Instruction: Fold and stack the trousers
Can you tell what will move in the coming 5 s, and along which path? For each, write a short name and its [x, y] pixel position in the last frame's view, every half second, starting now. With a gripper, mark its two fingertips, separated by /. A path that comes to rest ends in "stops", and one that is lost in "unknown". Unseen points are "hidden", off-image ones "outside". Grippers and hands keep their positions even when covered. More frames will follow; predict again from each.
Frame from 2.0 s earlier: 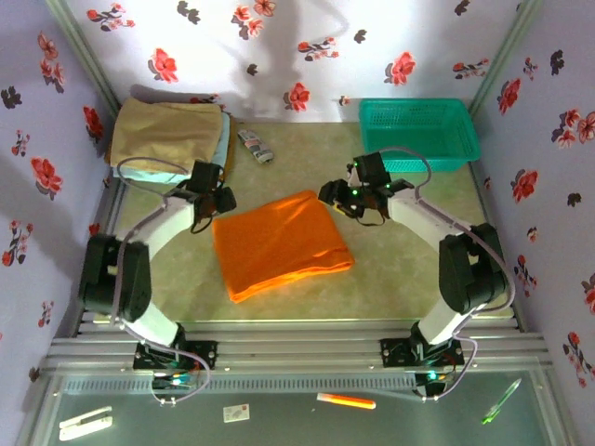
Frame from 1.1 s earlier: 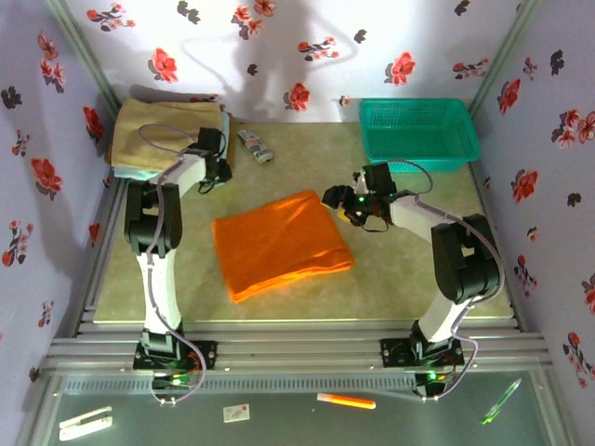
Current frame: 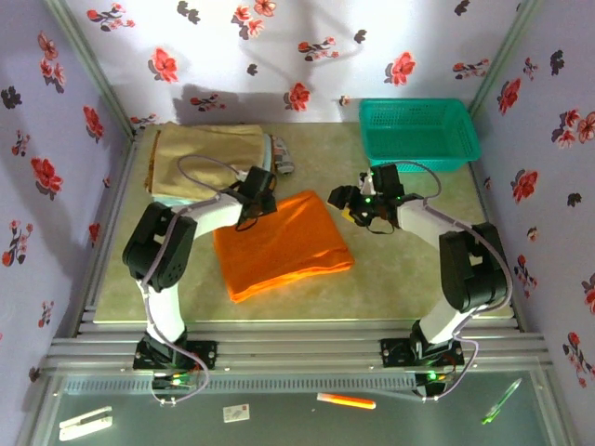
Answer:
orange trousers: [280, 245] [284, 247] [284, 247] [284, 247] [285, 248] [287, 250] [288, 252] [290, 252] [293, 250] [283, 225] [263, 186]
robot's left gripper: [264, 204]/[265, 204] [256, 198]/[286, 190] [220, 279]/[245, 263] [228, 266]/[242, 252] [236, 260]/[236, 260] [225, 261]/[235, 253] [224, 276]/[237, 264] [243, 270]/[253, 263] [247, 272]/[250, 269] [248, 254]/[249, 254] [243, 227]/[245, 226]
robot's right gripper: [329, 202]/[343, 213] [332, 211]/[347, 221] [325, 238]/[344, 243] [326, 240]/[345, 243] [334, 245]/[334, 245] [338, 240]/[338, 241] [340, 247]/[340, 248] [340, 248]/[341, 249] [340, 248]/[341, 248] [344, 241]/[345, 241] [346, 225]/[347, 225]

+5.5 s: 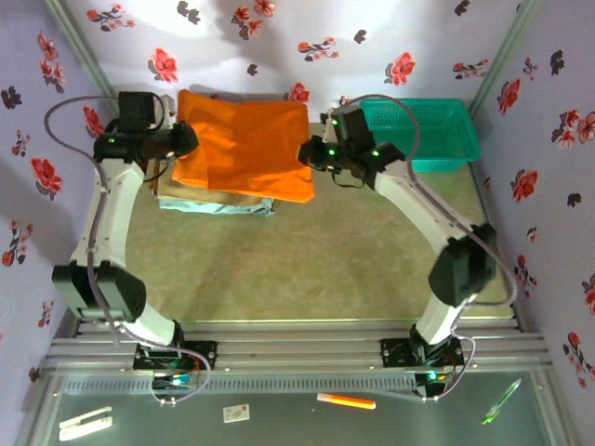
orange trousers: [244, 147] [219, 155] [218, 155] [218, 155] [206, 155] [195, 154] [185, 152] [177, 131] [174, 125] stops
stack of folded clothes: [215, 169] [215, 169] [215, 169] [215, 169] [205, 169] [194, 169] [185, 166] [177, 147] [174, 140] stops
robot's left gripper: [191, 140]/[193, 140] [171, 158]/[172, 157] [145, 159]/[162, 145] [162, 180]/[179, 168] [166, 205]/[182, 190] [196, 218]/[196, 218] [200, 205]/[200, 205] [189, 184]/[189, 184] [186, 182]/[186, 182] [159, 198]/[178, 176] [142, 238]/[174, 222]
robot's right gripper: [299, 156]/[300, 156] [270, 165]/[270, 165] [269, 163]/[280, 170] [273, 167]/[284, 177] [238, 169]/[247, 178] [258, 152]/[273, 163] [335, 182]/[352, 194] [363, 197]/[382, 209] [377, 205]/[399, 217] [378, 195]/[404, 212] [394, 209]/[428, 214]

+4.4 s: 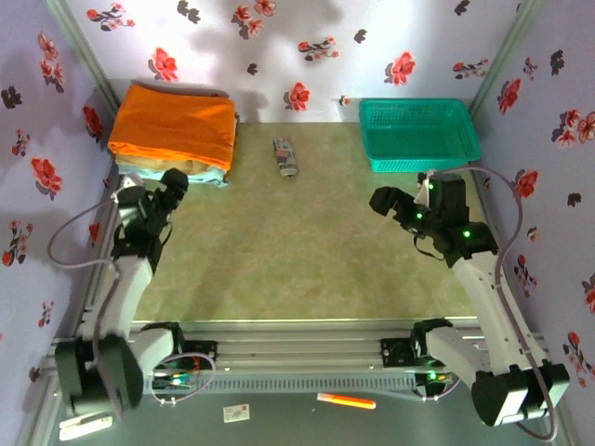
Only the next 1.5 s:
robot's left gripper: [165, 197]/[179, 174] [134, 226]/[165, 208] [152, 231]/[184, 222] [157, 206]/[189, 201]
robot's right gripper: [375, 199]/[401, 215] [392, 205]/[426, 212] [396, 215]/[430, 219] [411, 198]/[442, 208]

